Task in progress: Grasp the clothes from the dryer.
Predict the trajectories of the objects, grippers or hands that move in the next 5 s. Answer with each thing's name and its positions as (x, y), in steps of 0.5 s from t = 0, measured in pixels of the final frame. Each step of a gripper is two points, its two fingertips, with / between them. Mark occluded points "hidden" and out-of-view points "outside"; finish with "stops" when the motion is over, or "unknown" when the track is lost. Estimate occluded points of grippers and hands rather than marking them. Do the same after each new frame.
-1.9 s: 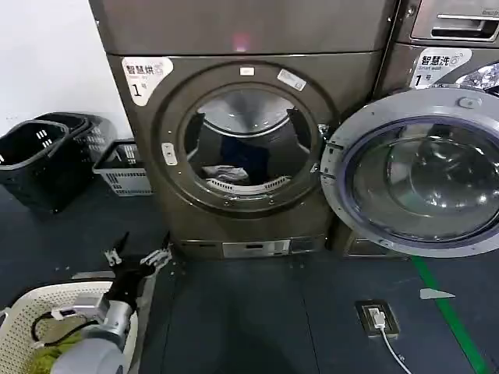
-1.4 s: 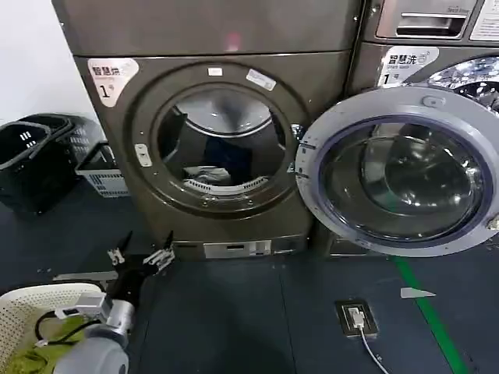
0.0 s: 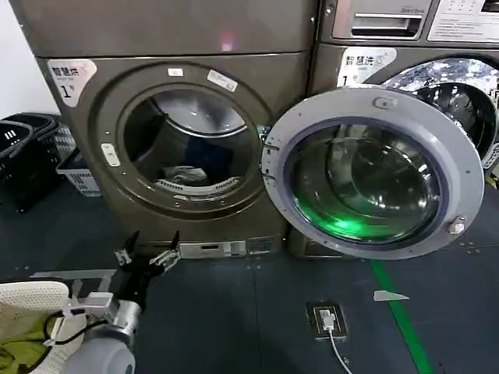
light grey cloth: (184, 176) (182, 182) (180, 189) (179, 195) (177, 203) (175, 210) stops
robot's left gripper: (143, 229)/(176, 229) (144, 228)/(176, 229) (148, 225)/(180, 227) (149, 225)/(181, 226) (150, 225)/(181, 226) (149, 224)/(181, 226) (158, 210)/(189, 212) (177, 179)/(203, 179) (189, 156)/(212, 158) (208, 153)/(228, 161) (222, 166)/(232, 184)

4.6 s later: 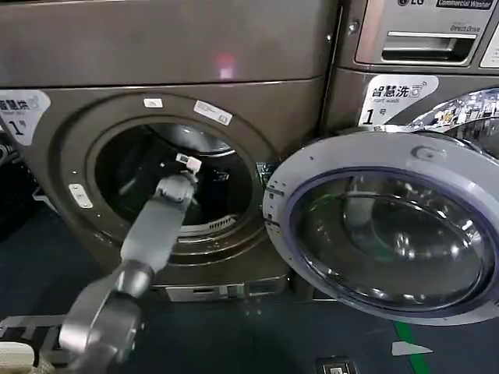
light grey cloth: (175, 210) (175, 210) (175, 210) (175, 210) (175, 210) (176, 211) (199, 208) (219, 192) (212, 187) (205, 182) (203, 184)
robot's left gripper: (214, 154)/(233, 164) (220, 171)/(228, 190) (208, 186)/(206, 207) (194, 195)/(192, 215) (193, 211)/(193, 211) (195, 212)/(195, 212) (218, 192)/(218, 192) (225, 169)/(225, 169) (197, 151)/(197, 151) (189, 157)/(189, 157) (189, 160)/(189, 160)

